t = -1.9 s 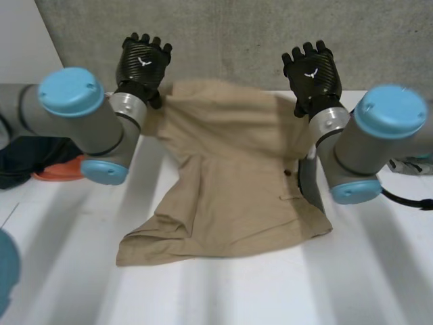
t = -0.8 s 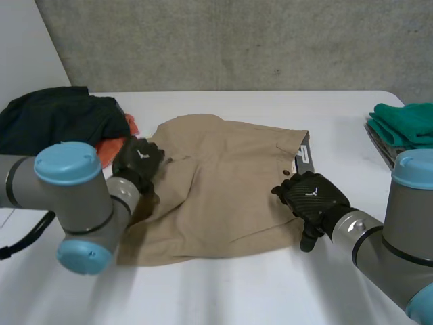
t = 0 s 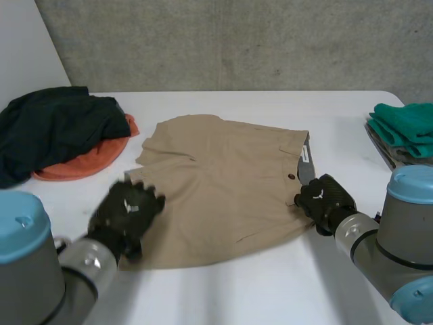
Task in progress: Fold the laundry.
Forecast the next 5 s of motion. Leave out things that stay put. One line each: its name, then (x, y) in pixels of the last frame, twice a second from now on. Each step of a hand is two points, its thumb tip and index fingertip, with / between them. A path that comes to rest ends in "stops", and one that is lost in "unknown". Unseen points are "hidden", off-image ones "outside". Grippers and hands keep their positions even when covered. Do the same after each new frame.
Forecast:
tan shorts: (212, 190) (212, 189) (229, 181) (244, 182) (252, 182) (251, 182) (251, 184) (261, 191) (256, 195) (246, 198) (239, 200)
left robot hand: (135, 259)/(162, 198) (146, 265)/(161, 223) (123, 234)/(137, 196) (167, 176)/(176, 150) (203, 137)/(211, 114) (192, 159)/(213, 103) (186, 178)/(209, 114) (174, 175)/(195, 106) (187, 189)/(206, 124) (206, 208)/(224, 150) (224, 212)/(249, 151)
right robot hand: (318, 227)/(298, 203) (321, 220)/(306, 192) (340, 225)/(318, 198) (347, 195)/(332, 170) (344, 171)/(335, 139) (342, 215)/(330, 162) (350, 215)/(344, 189) (333, 175)/(318, 152) (308, 182)/(292, 149) (282, 202)/(269, 158) (266, 222)/(252, 171)

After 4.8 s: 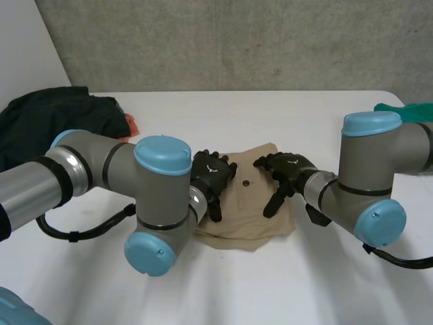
tan shorts: (239, 200) (239, 200) (238, 196) (239, 188) (305, 107) (396, 99) (413, 108) (411, 115) stops
left robot hand: (217, 219)/(235, 165) (235, 202)/(271, 130) (244, 190)/(293, 111) (243, 189)/(296, 115) (236, 172)/(288, 95) (233, 173)/(282, 98) (229, 170)/(277, 93) (226, 164)/(272, 85) (43, 89)/(64, 37) (44, 117)/(60, 77) (44, 145)/(56, 117)
right robot hand: (267, 215)/(255, 164) (264, 233)/(247, 182) (259, 233)/(242, 189) (253, 207)/(240, 179) (325, 106)/(317, 82) outside outside outside (323, 146)/(298, 77) (315, 178)/(287, 112) (306, 211)/(276, 148)

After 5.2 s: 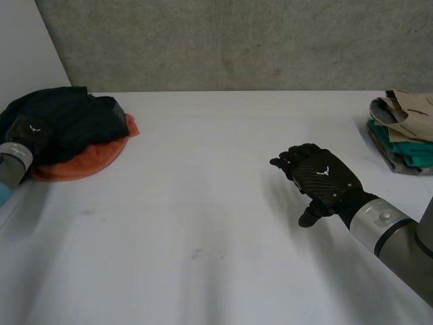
dark navy shorts: (54, 131) (135, 167) (193, 190) (189, 195) (191, 197) (222, 212) (260, 232) (255, 234) (255, 206) (270, 106) (249, 162)
left robot hand: (45, 156)/(54, 133) (157, 180)/(179, 141) (214, 183)/(243, 125) (147, 211)/(170, 162) (140, 189)/(152, 158) (225, 186)/(255, 137) (332, 194)/(387, 118) (188, 144)/(209, 87) (166, 178)/(186, 129) (152, 148)/(164, 89) (162, 185)/(170, 121)
right robot hand: (302, 223)/(271, 162) (317, 210)/(292, 148) (325, 201)/(303, 138) (291, 225)/(258, 165) (283, 230)/(250, 172) (332, 191)/(310, 130) (392, 142)/(385, 79) (307, 181)/(285, 124) (270, 158)/(261, 134) (291, 33)/(280, 10) (301, 99)/(275, 46)

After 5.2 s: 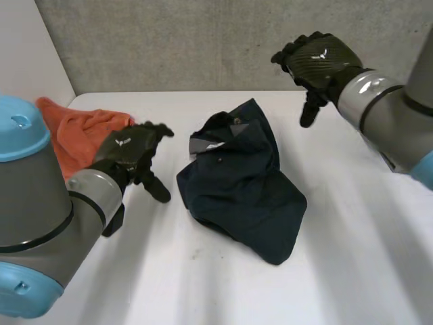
dark navy shorts: (241, 185) (241, 185) (248, 180) (252, 161) (228, 100) (214, 165) (214, 188) (213, 192) (205, 193) (201, 195) (201, 195)
left robot hand: (166, 199)/(172, 134) (170, 243)/(170, 181) (193, 235)/(193, 189) (214, 192)/(216, 168) (134, 76)/(138, 59) (147, 109)/(154, 91) (174, 175)/(186, 142) (176, 191)/(187, 151) (141, 134)/(147, 104) (147, 130)/(158, 89) (179, 273)/(197, 221)
right robot hand: (304, 125)/(273, 60) (264, 154)/(240, 122) (259, 130)/(246, 108) (288, 91)/(267, 66) outside (279, 96)/(265, 68) (286, 150)/(266, 106) (294, 197)/(270, 143) (303, 215)/(278, 161) (306, 192)/(278, 151) (288, 176)/(270, 153)

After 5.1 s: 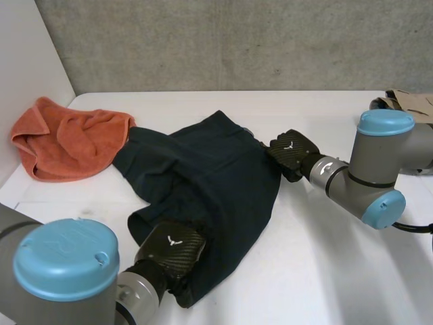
dark navy shorts: (201, 195) (201, 194) (197, 171) (192, 159) (212, 155) (240, 185) (249, 206) (246, 204) (249, 179) (248, 144) (229, 112)
left robot hand: (185, 302)/(204, 247) (194, 301)/(212, 262) (171, 225)/(187, 191) (161, 155)/(173, 118) (128, 123)/(138, 81) (143, 163)/(152, 127) (164, 196)/(173, 164) (159, 192)/(168, 159) (168, 144)/(177, 112) (175, 92)/(183, 62) (161, 103)/(168, 68)
right robot hand: (285, 173)/(269, 153) (284, 175)/(266, 152) (306, 157)/(287, 134) (276, 173)/(266, 145) (296, 154)/(289, 132) (327, 157)/(310, 124) (330, 221)/(305, 179) (331, 215)/(315, 184) (324, 157)/(311, 131) (313, 101)/(300, 77) (299, 110)/(285, 89)

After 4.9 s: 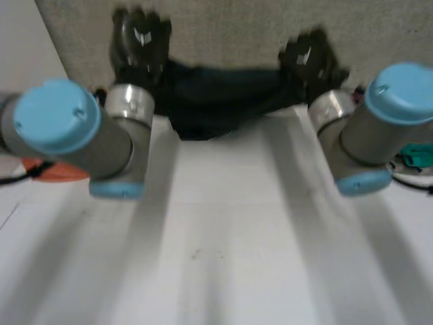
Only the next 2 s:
dark navy shorts: (227, 96) (240, 177) (249, 210) (246, 190) (245, 178)
left robot hand: (162, 73)/(168, 37) (156, 223)/(169, 191) (176, 220)/(190, 193) (190, 161)/(200, 130) (199, 125)/(206, 93)
right robot hand: (296, 85)/(283, 62) (308, 213)/(292, 196) (323, 215)/(309, 195) (307, 169)/(295, 141) (298, 141)/(288, 108)

